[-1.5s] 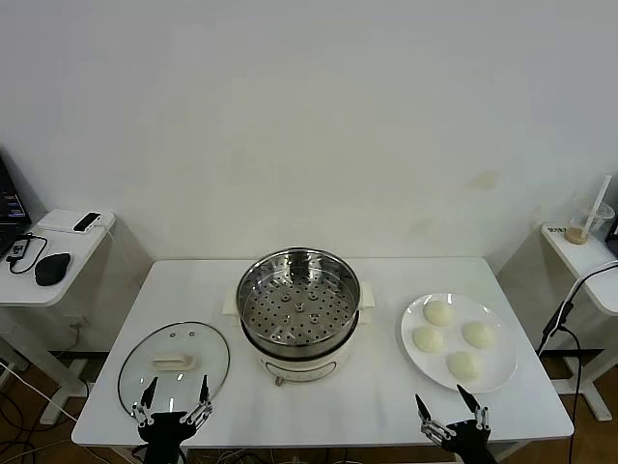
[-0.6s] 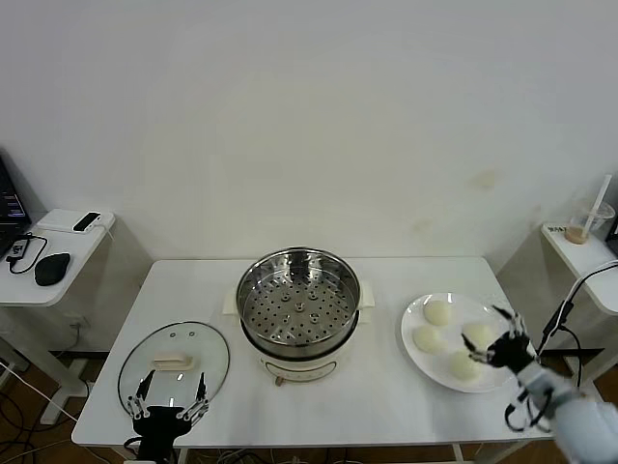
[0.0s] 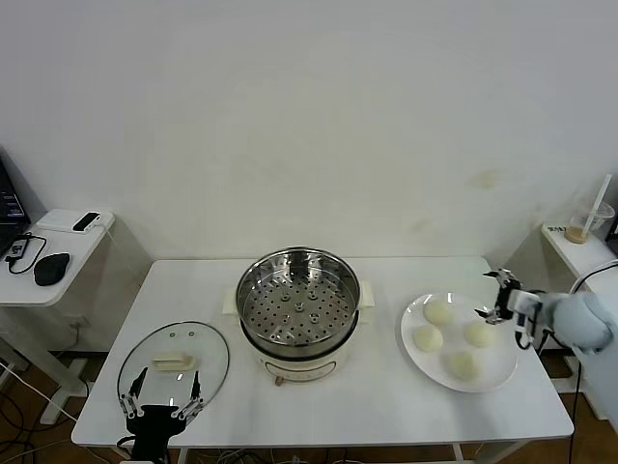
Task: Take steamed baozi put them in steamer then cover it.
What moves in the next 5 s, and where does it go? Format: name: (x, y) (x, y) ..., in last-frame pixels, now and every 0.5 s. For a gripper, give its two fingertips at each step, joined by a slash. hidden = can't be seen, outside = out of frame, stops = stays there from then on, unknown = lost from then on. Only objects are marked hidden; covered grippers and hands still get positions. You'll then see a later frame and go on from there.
white baozi: (438, 312) (438, 312) (438, 312) (438, 312) (438, 309) (437, 291) (406, 247) (340, 238) (302, 269) (297, 275) (295, 276)
robot's left gripper: (150, 369)/(198, 373) (140, 370)/(190, 372) (132, 370)/(182, 373) (128, 367)/(178, 370) (127, 364)/(177, 367) (132, 362)/(182, 365) (135, 357)/(184, 360) (128, 353)/(177, 356) (124, 351)/(174, 352) stops
robot's right gripper: (473, 277)/(466, 310) (445, 292)/(450, 323) (440, 297)/(447, 327) (436, 302)/(443, 327) (439, 305)/(445, 324) (437, 274)/(443, 295) (392, 222)/(400, 244) (311, 238)/(325, 258) (287, 268)/(307, 282) (287, 268)/(308, 279) (283, 264)/(313, 279)

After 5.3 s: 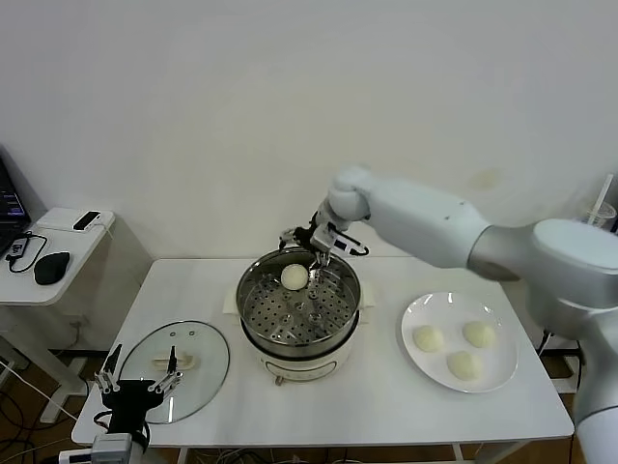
white baozi: (427, 338) (427, 338) (427, 338) (427, 338) (427, 338) (425, 337) (428, 325) (427, 301) (361, 277) (308, 270) (275, 290)
robot's left gripper: (125, 345)/(175, 347) (124, 334)/(174, 338) (130, 328)/(179, 335) (129, 332)/(177, 338) (124, 331)/(173, 337) (121, 332)/(170, 338) (120, 333)/(169, 339) (123, 329)/(172, 336) (122, 326)/(171, 333) (118, 327)/(167, 333) (114, 326)/(164, 331)
robot's right gripper: (286, 237)/(313, 260) (362, 234)/(378, 268) (423, 295)/(433, 331) (440, 318)/(449, 352) (431, 320)/(438, 352) (422, 325)/(427, 348) (428, 321)/(432, 342) (428, 278)/(431, 302) (354, 242)/(357, 267) (283, 271)/(286, 295) (260, 286)/(262, 309)

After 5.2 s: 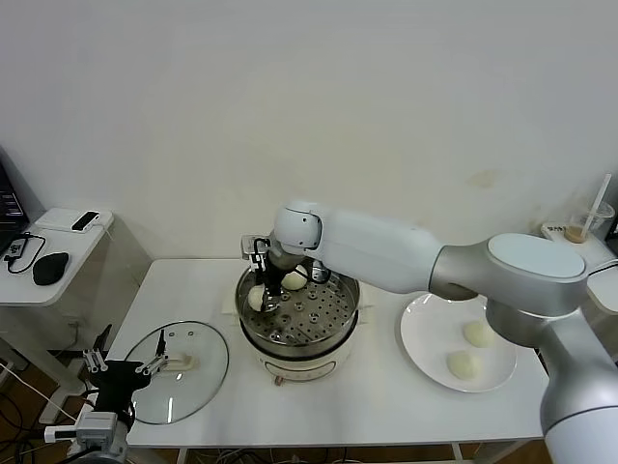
white baozi: (463, 364) (463, 364) (463, 364) (463, 364) (463, 364) (464, 362) (466, 358) (468, 353) (435, 335) (379, 309) (322, 283)
robot's left gripper: (114, 326)/(164, 331) (114, 323)/(164, 328) (117, 322)/(167, 328) (120, 325)/(169, 332) (118, 331)/(168, 338) (117, 333)/(166, 339) (114, 334)/(163, 340) (113, 334)/(163, 340) (116, 331)/(165, 338) (112, 332)/(162, 338) (95, 333)/(147, 337)
robot's right gripper: (260, 288)/(263, 312) (275, 270)/(283, 303) (356, 259)/(370, 293) (440, 303)/(452, 340) (474, 340)/(485, 377) (472, 349)/(481, 385) (461, 348)/(467, 378) (464, 348)/(469, 370) (465, 309)/(469, 332) (396, 243)/(401, 267) (312, 260)/(325, 283)

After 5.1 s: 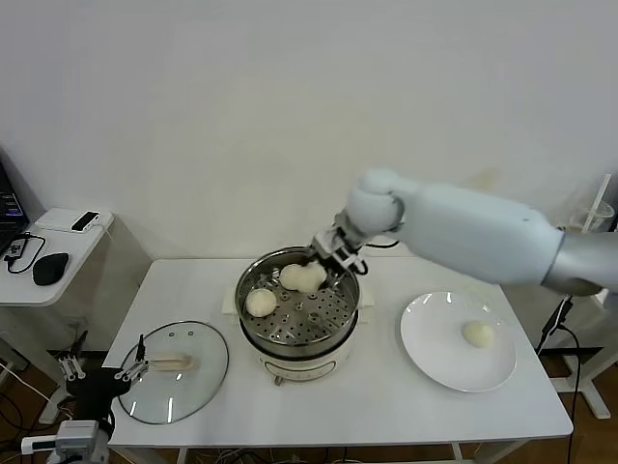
white baozi: (311, 277) (293, 312) (289, 324) stops
white baozi: (478, 334) (478, 334) (478, 334) (478, 334) (478, 334) (478, 334) (478, 334) (478, 334) (476, 322) (473, 307) (455, 283)
robot's left gripper: (92, 332)/(145, 335) (84, 333)/(138, 335) (83, 332)/(137, 334) (83, 328)/(137, 331) (93, 323)/(146, 328) (110, 325)/(160, 332) (110, 328)/(160, 336) (108, 331)/(158, 338) (109, 331)/(158, 338) (108, 330)/(158, 337) (114, 325)/(163, 333)
robot's right gripper: (303, 269)/(318, 290) (282, 308)/(304, 323) (278, 319)/(309, 334) (293, 284)/(326, 304) (374, 253)/(395, 285) (460, 293)/(472, 327) (491, 320)/(499, 354) (483, 317)/(488, 348) (478, 317)/(482, 344) (482, 319)/(485, 340) (462, 273)/(465, 295)

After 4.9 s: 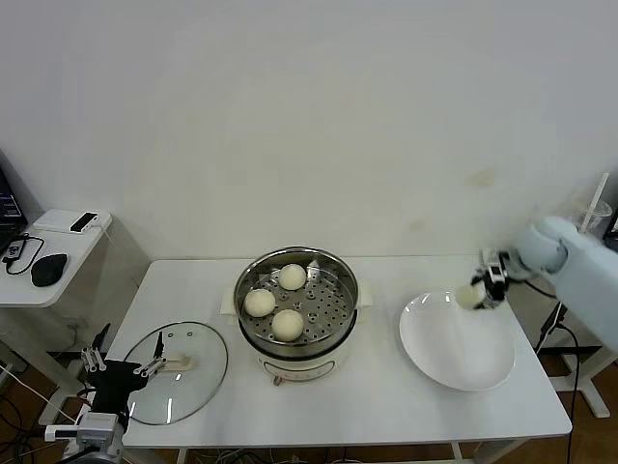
white baozi: (470, 296) (394, 249) (334, 269) (318, 295) stops
robot's left gripper: (112, 326)/(162, 334) (112, 325)/(162, 332) (111, 322)/(161, 329) (109, 320)/(160, 327) (107, 321)/(157, 328) (105, 321)/(156, 328) (108, 323)/(159, 329) (117, 329)/(165, 335) (113, 337)/(150, 356) (140, 351)/(155, 374) (159, 344)/(167, 367)
robot's right gripper: (473, 287)/(475, 309) (394, 231)/(398, 256) (335, 259)/(339, 284) (321, 285)/(322, 308) (322, 286)/(323, 312) (329, 265)/(330, 299) (333, 241)/(321, 277) (394, 207)/(360, 235) (491, 271)/(447, 281) (533, 315)/(486, 318) (551, 328)/(501, 328)

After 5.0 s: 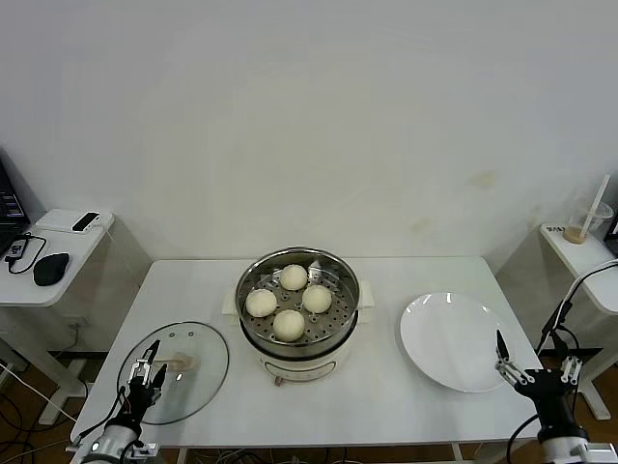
glass lid with cream handle: (174, 372) (174, 372) (172, 371) (162, 362) (136, 348) (136, 310) (204, 284) (248, 289) (292, 293) (294, 295) (296, 297)
robot's left gripper: (159, 344)/(167, 367) (163, 331)/(169, 354) (163, 331)/(168, 346) (166, 335)/(167, 337) (136, 315)/(137, 317) (123, 276)/(125, 278) (188, 248)/(189, 251) (242, 238)/(243, 241) (280, 251)/(280, 254) (290, 257)/(291, 260) (290, 260)/(290, 263)
robot's right gripper: (551, 328)/(501, 328) (556, 334)/(505, 333) (550, 336)/(500, 335) (540, 335)/(491, 336) (524, 330)/(477, 334) (512, 331)/(465, 337) (496, 337)/(449, 346) (489, 341)/(443, 352) (484, 344)/(440, 356) (477, 346)/(434, 358) (474, 347)/(431, 359)

